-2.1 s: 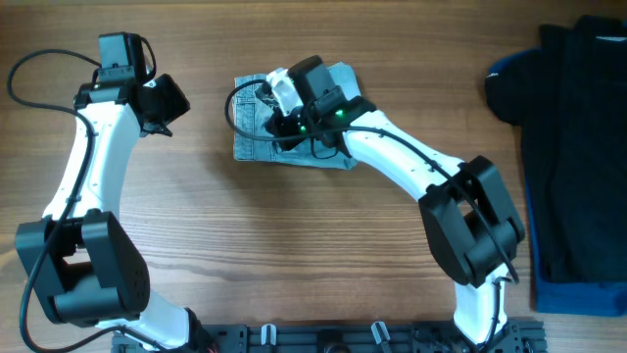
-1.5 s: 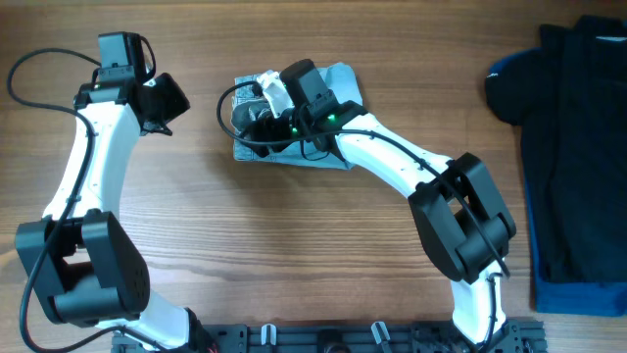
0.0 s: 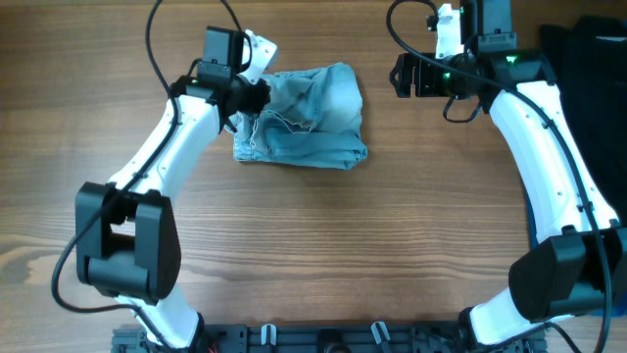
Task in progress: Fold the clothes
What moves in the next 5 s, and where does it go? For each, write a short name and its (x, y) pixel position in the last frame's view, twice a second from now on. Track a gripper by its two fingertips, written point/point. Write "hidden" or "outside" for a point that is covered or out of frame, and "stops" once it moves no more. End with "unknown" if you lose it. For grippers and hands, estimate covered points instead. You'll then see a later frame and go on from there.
robot's left gripper: (249, 83)/(259, 89) (192, 70)/(236, 73) (243, 102)/(275, 119) (268, 100)/(290, 125) (272, 105)/(294, 129) (284, 97)/(310, 122) (294, 111)/(317, 130) (303, 122)/(318, 134) (306, 120)/(307, 121) (300, 122)/(317, 135) (307, 129)/(312, 133)

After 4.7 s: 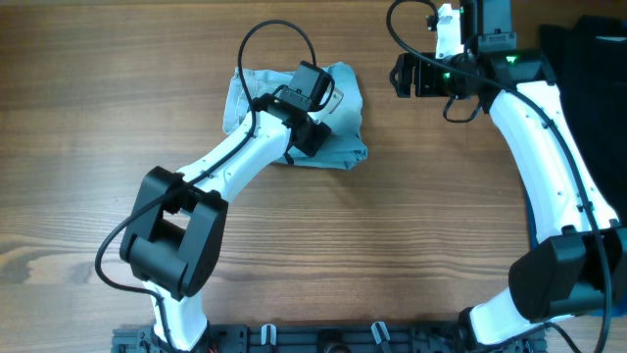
robot's left gripper: (301, 125)/(317, 137) (304, 126)/(318, 137) (308, 129)/(308, 129) (252, 81)/(252, 81) (194, 52)/(227, 51) (241, 99)/(274, 93) (236, 76)/(236, 76) (227, 85)/(227, 85) (240, 59)/(240, 59) (257, 78)/(257, 78) (258, 71)/(258, 71)
robot's right gripper: (392, 77)/(438, 75) (392, 77)/(438, 75) (392, 77)/(438, 75) (392, 77)/(438, 75) (392, 76)/(438, 75) (392, 76)/(438, 75) (392, 76)/(438, 75) (392, 76)/(438, 75) (391, 66)/(438, 65) stops

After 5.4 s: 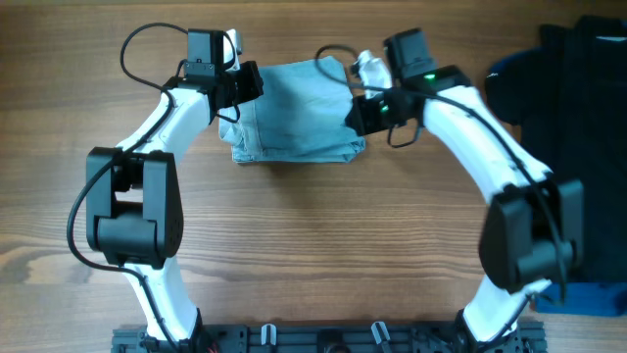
light blue denim shorts: (292, 112) (300, 118) (308, 124) (308, 124) (308, 124) (308, 124) (309, 125) (309, 125) (308, 126) (303, 128) (300, 127)
robot's left gripper: (262, 81)/(262, 81) (261, 89)/(261, 89) (251, 77)/(251, 77) (263, 133)/(263, 133) (252, 73)/(252, 73) (259, 84)/(259, 84) (209, 85)/(235, 74) (242, 150)/(273, 138) (238, 161)/(264, 147) (209, 121)/(221, 115) (269, 97)/(269, 97)
robot's right gripper: (347, 121)/(348, 121) (340, 148)/(340, 148) (345, 76)/(346, 76) (348, 81)/(349, 80) (381, 102)/(381, 102) (362, 159)/(367, 158) (355, 158)/(378, 154) (358, 135)/(390, 127) (375, 121)/(415, 117) (394, 122)/(437, 123) (394, 120)/(437, 123)

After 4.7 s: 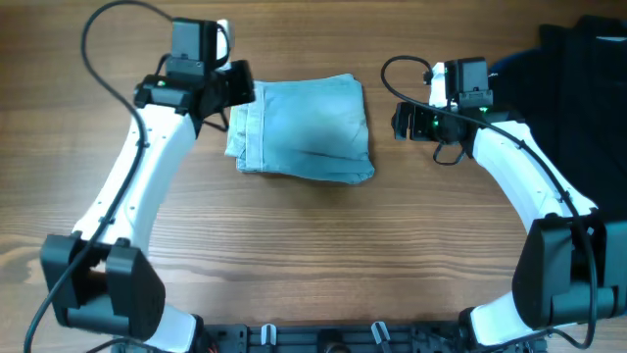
light blue denim shorts: (301, 128) (299, 126) (210, 114) (180, 119) (180, 119) (180, 119) (180, 119) (165, 109) (142, 105) (127, 103) (127, 103)
robot's left gripper: (244, 82)/(244, 82) (268, 109)/(269, 109) (172, 120)/(172, 120) (153, 84)/(153, 84) (214, 129)/(214, 129) (206, 104)/(206, 104) (225, 148)/(225, 148) (219, 129)/(221, 129) (163, 95)/(166, 94) (167, 82)/(170, 81) (135, 99)/(136, 98)

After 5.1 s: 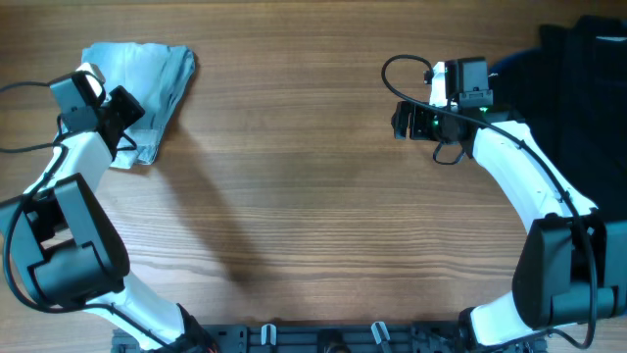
robot's left gripper: (131, 102)/(132, 101) (152, 114)/(153, 113) (93, 64)/(133, 44) (92, 99)/(133, 72) (107, 197)/(161, 185) (140, 175)/(187, 175) (140, 181)/(184, 173) (155, 191)/(195, 179) stops
robot's right gripper: (394, 120)/(437, 123) (394, 120)/(437, 123) (394, 120)/(437, 122) (394, 120)/(437, 123) (394, 120)/(437, 123) (394, 120)/(437, 123) (394, 120)/(437, 123) (394, 120)/(437, 123) (394, 120)/(437, 123) (451, 77)/(526, 51) (460, 173)/(523, 161)

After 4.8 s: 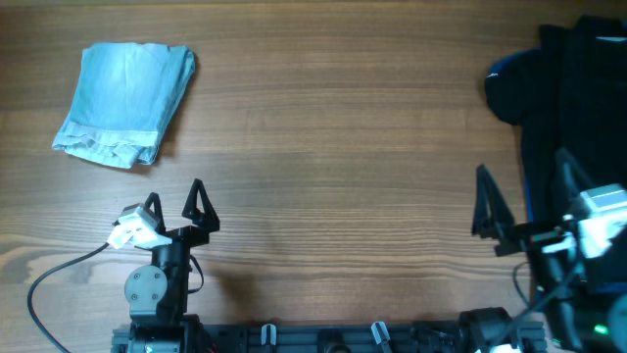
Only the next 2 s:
robot's right gripper: (480, 165)/(554, 149) (449, 176)/(504, 168) (437, 183)/(486, 178) stops

